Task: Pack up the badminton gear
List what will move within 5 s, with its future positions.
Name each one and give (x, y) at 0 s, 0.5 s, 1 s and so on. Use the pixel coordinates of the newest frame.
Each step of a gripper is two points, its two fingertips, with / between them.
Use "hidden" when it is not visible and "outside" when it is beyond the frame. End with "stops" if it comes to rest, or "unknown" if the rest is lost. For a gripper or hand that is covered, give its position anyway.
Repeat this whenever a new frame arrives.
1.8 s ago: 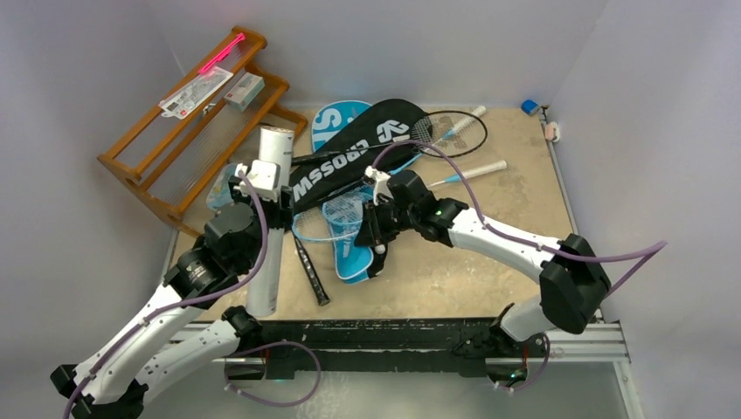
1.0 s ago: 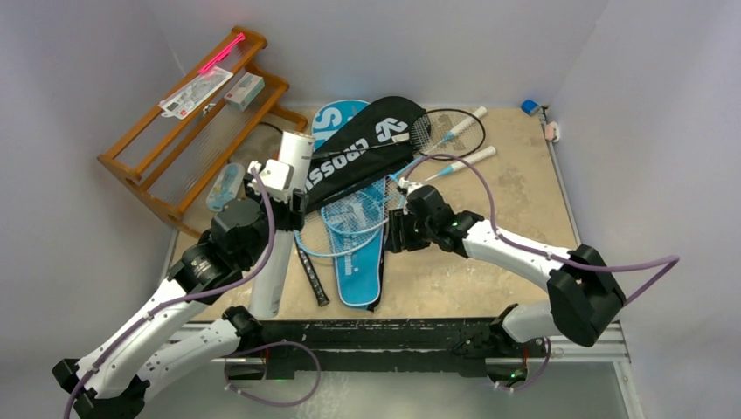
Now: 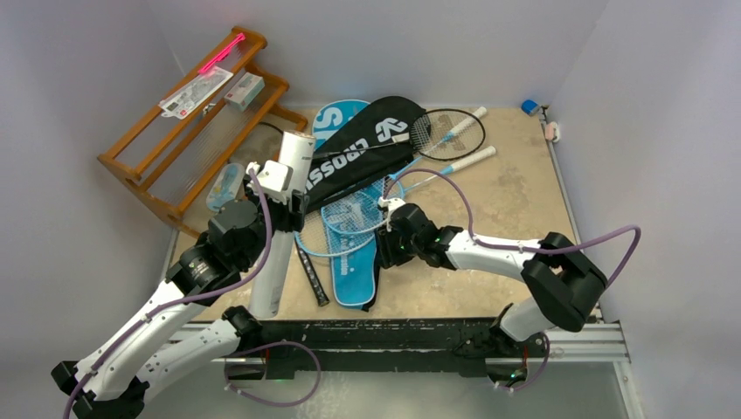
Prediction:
white shuttlecock tube: (280, 225) (292, 227) (309, 232) (311, 256) (315, 265) (314, 263) (313, 261) (313, 259) (312, 255) (309, 229) (307, 220)
robot's left gripper: (281, 186)/(307, 195) (300, 189)/(323, 200) (310, 197)/(332, 204) (313, 225)/(334, 228) (317, 235)/(336, 237) (317, 234)/(336, 236) (315, 230)/(335, 233) (315, 228)/(334, 231) (314, 223)/(334, 226) (317, 196)/(337, 204) (318, 185)/(337, 198)
robot's right gripper: (375, 261)/(386, 256) (382, 266)/(393, 261) (369, 270)/(382, 262) (359, 264)/(374, 252) (346, 263)/(363, 250) (381, 250)/(382, 249) (365, 262)/(381, 252) (359, 252)/(372, 243) (366, 253)/(373, 248) (401, 275)/(414, 270) (399, 268)/(430, 258)

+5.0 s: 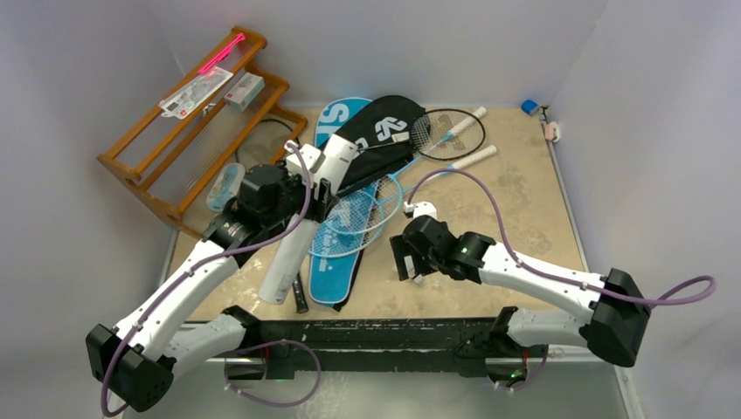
white shuttlecock tube: (307, 220) (307, 220) (308, 221) (308, 222) (314, 222) (326, 221) (340, 217) (347, 213) (344, 219) (341, 223) (340, 228)
white shuttlecock: (412, 271) (410, 272) (410, 272) (410, 267) (410, 229) (411, 159) (395, 150) (382, 161) (381, 174) (383, 183) hidden
robot's left gripper: (318, 185)/(337, 197) (320, 186)/(339, 200) (321, 188)/(339, 201) (321, 189)/(340, 202) (323, 190)/(341, 204) (340, 195)/(353, 215) (356, 197)/(363, 222) (362, 196)/(366, 223) (360, 200)/(365, 227) (360, 207)/(363, 234) (363, 216)/(363, 244)
robot's right gripper: (399, 268)/(431, 258) (392, 277)/(420, 259) (388, 277)/(414, 261) (390, 275)/(410, 262) (394, 249)/(406, 242) (407, 157)/(419, 153) (393, 135)/(400, 130) (373, 148)/(381, 139) (385, 158)/(403, 148) (380, 180)/(400, 167) (375, 200)/(391, 186)

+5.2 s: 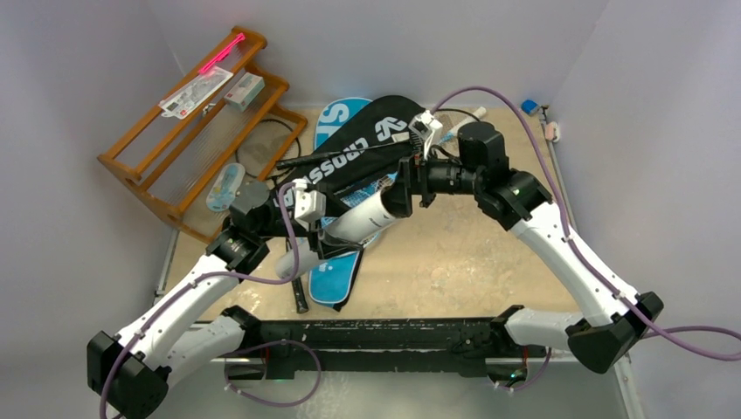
white shuttlecock tube: (340, 230) (341, 227) (354, 217) (380, 210) (397, 205) (446, 205) (460, 206) (446, 204) (442, 201) (440, 198) (435, 196)
black Crossway racket bag: (343, 160) (343, 160) (343, 160) (343, 160) (343, 160) (343, 160) (343, 160) (342, 162) (356, 170) (363, 175) (362, 176)
blue racket cover: (342, 201) (342, 201) (342, 201) (342, 201) (342, 201) (342, 201) (342, 201) (342, 201) (371, 200) (386, 199) (386, 199)
blue racket with white grip: (391, 198) (391, 198) (391, 198) (391, 198) (391, 198) (391, 198) (391, 198) (391, 198) (427, 192) (445, 190) (445, 190)
blue racket with white grip: (399, 174) (399, 174) (399, 174) (399, 174) (399, 174) (399, 174) (399, 174) (399, 174) (425, 173) (438, 172) (438, 172)
black racket: (386, 142) (386, 142) (386, 142) (386, 142) (386, 142) (386, 142) (386, 142) (386, 142) (403, 145) (411, 146) (411, 146)
black racket: (281, 214) (281, 214) (281, 214) (281, 214) (281, 214) (281, 214) (281, 214) (281, 214) (319, 214) (337, 214) (337, 214)
robot's left gripper: (363, 218)/(363, 245) (362, 216)/(363, 244) (362, 179)/(371, 192) (389, 175)/(394, 184) (374, 170)/(389, 181) (312, 174)/(344, 173) (295, 206)/(329, 202) (281, 244)/(305, 231) (326, 238)/(345, 230) (323, 228)/(349, 220) (268, 217)/(281, 212)
robot's right gripper: (374, 204)/(391, 189) (403, 195)/(428, 178) (397, 214)/(416, 193) (372, 228)/(385, 212) (386, 217)/(404, 209) (436, 209)/(459, 206) (451, 209)/(474, 208) (437, 211)/(458, 208) (432, 208)/(451, 203) (433, 208)/(453, 202) (428, 204)/(446, 199)

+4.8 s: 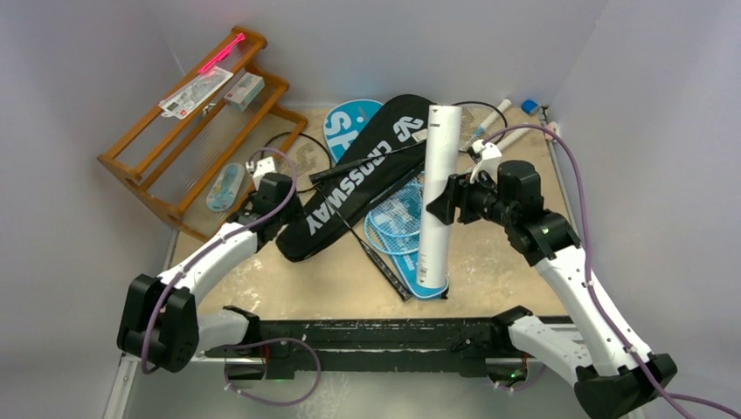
white shuttlecock tube: (439, 197) (430, 196) (428, 193) (428, 194) (427, 194) (427, 195) (427, 196) stops
robot's left gripper: (277, 213)/(297, 206) (249, 231)/(250, 230) (227, 248)/(228, 246) (228, 226)/(228, 225) (233, 229)/(234, 222) (222, 236)/(223, 235) (213, 245)/(214, 242) (236, 216)/(238, 214) (259, 200)/(268, 199) (250, 200)/(266, 200) (251, 196)/(267, 197)
robot's right gripper: (430, 205)/(448, 199) (423, 204)/(440, 198) (421, 202)/(438, 197) (420, 202)/(437, 197) (420, 202)/(437, 197) (420, 202)/(437, 197) (420, 203)/(437, 197) (420, 204)/(437, 199) stops

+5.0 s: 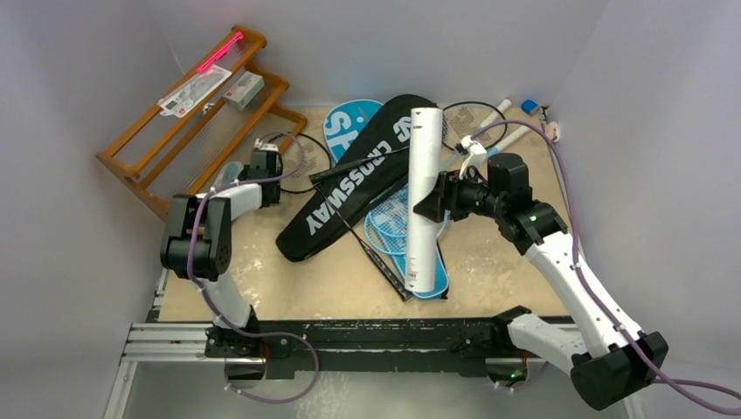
white shuttlecock tube: (423, 199) (421, 198) (421, 197) (421, 197) (421, 197) (421, 196) (422, 195) (424, 196) (424, 197) (415, 210) (392, 241)
robot's left gripper: (251, 196)/(267, 197) (251, 195)/(267, 196) (248, 199)/(257, 198) (249, 200)/(255, 200) (258, 203)/(263, 203) (286, 218)/(298, 217) (255, 225)/(283, 217) (256, 217)/(281, 209) (258, 210)/(281, 202) (265, 210)/(282, 205) (285, 190)/(300, 185)
robot's right gripper: (416, 206)/(433, 202) (415, 205)/(431, 200) (415, 203)/(431, 199) (415, 204)/(431, 199) (415, 204)/(431, 199) (415, 203)/(431, 198) (416, 202)/(431, 197) (417, 205)/(433, 200) (418, 205)/(433, 200) (417, 209)/(432, 205) (386, 242)/(402, 239)

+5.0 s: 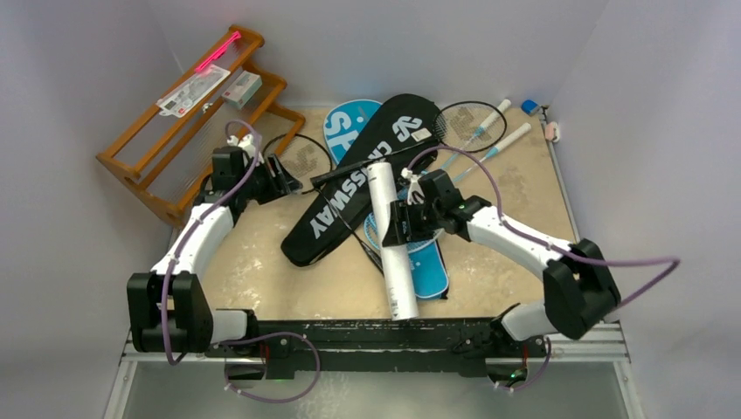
white shuttlecock tube: (391, 241) (388, 243) (349, 262) (348, 263) (348, 263) (348, 263) (348, 263) (348, 263) (357, 256) (347, 248) (326, 227)
clear plastic tube lid: (295, 188) (334, 210) (351, 214) (355, 216) (359, 211) (363, 211) (374, 215) (386, 218) (395, 222) (403, 226) (409, 215)
robot's left gripper: (286, 191)/(300, 185) (334, 208)/(341, 203) (350, 218)/(355, 211) (357, 220)/(359, 214) (358, 213)/(360, 209) (361, 215)/(364, 211) (343, 206)/(356, 202) (313, 247)/(335, 231) (323, 246)/(348, 230) (326, 233)/(346, 222) (316, 208)/(337, 207)
robot's right gripper: (385, 242)/(402, 239) (383, 225)/(408, 220) (383, 224)/(401, 216) (372, 224)/(383, 218) (359, 223)/(368, 216) (359, 219)/(360, 217) (369, 219)/(369, 219) (385, 223)/(385, 223) (395, 227)/(395, 227) (402, 231)/(402, 231) (406, 221)/(406, 221)

